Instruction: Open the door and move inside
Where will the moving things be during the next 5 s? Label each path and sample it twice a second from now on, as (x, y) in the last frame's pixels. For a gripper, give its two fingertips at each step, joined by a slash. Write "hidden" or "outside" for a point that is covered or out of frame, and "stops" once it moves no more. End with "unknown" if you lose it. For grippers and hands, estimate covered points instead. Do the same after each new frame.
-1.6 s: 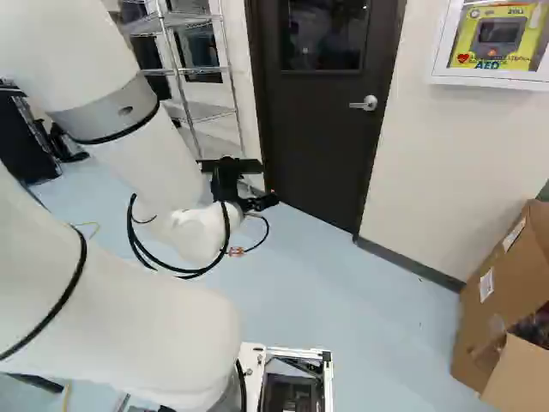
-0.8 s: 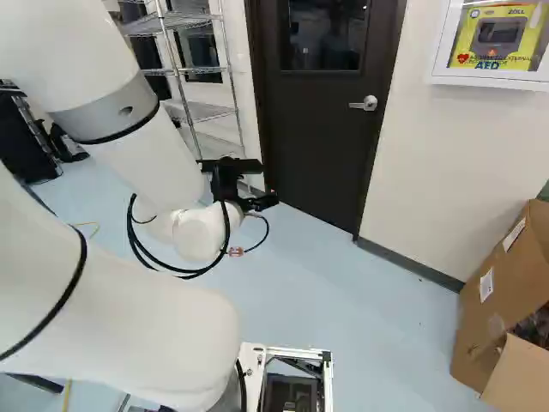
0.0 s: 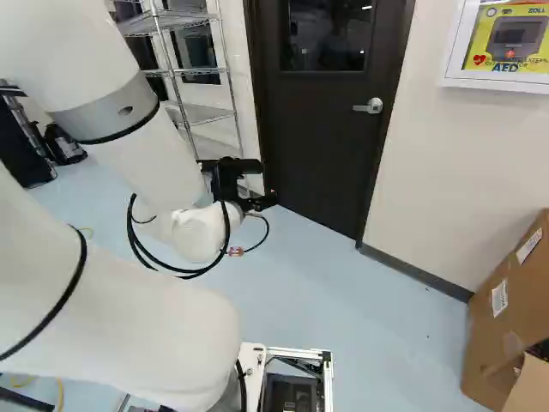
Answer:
dark door with window and silver handle: (323, 110) (318, 113) (312, 117) (292, 120) (260, 123) (234, 125) (220, 126) (220, 129) stops

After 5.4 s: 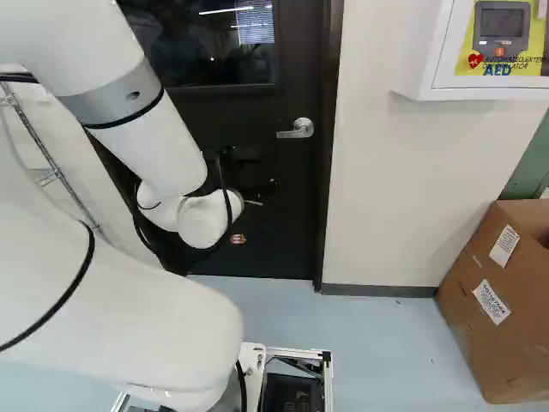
black robot gripper: (248, 179)/(278, 185) (248, 167)/(278, 173) (249, 154)/(278, 161) (250, 141)/(279, 148) (253, 129)/(282, 135) (258, 118)/(287, 124) (259, 116)/(286, 122) (262, 118)/(287, 124) (265, 125)/(289, 131) (265, 134)/(289, 140) (265, 144)/(288, 150)

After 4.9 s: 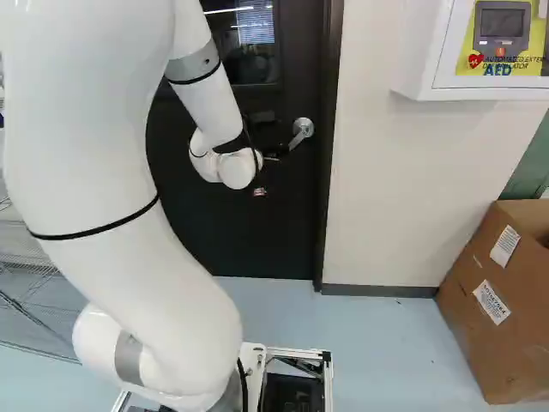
black robot gripper: (264, 142)/(287, 148) (266, 151)/(289, 157) (268, 155)/(291, 161) (268, 148)/(292, 154) (268, 141)/(293, 147) (267, 132)/(293, 138) (267, 123)/(293, 129) (267, 118)/(293, 124) (268, 117)/(293, 123) (268, 119)/(293, 125) (269, 128)/(293, 134)

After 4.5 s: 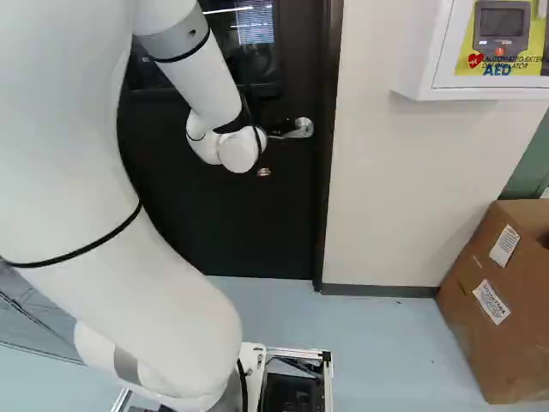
black robot gripper: (268, 119)/(293, 125) (269, 128)/(293, 134) (270, 136)/(294, 142) (271, 145)/(294, 151) (272, 145)/(294, 151) (272, 146)/(294, 152) (273, 145)/(293, 152) (272, 143)/(291, 149) (270, 140)/(288, 146) (267, 138)/(285, 143) (266, 135)/(282, 140)

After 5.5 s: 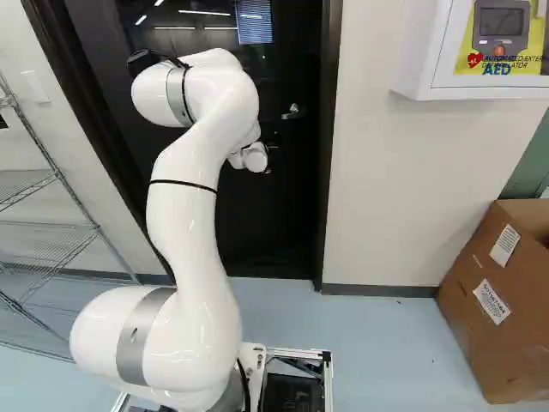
black robot gripper: (265, 133)/(280, 138) (265, 133)/(280, 138) (265, 133)/(280, 138) (266, 133)/(281, 139) (268, 135)/(285, 140) (269, 138)/(287, 143) (269, 141)/(288, 147) (268, 146)/(289, 152) (267, 151)/(289, 157) (266, 156)/(290, 163) (266, 160)/(292, 167)

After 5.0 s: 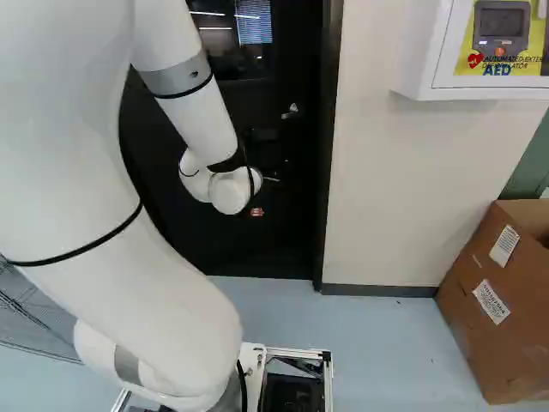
dark door with window and silver handle: (216, 122) (216, 122) (214, 122) (201, 125) (184, 128) (169, 131) (164, 134) (169, 136) (176, 138) (183, 141) (180, 144)

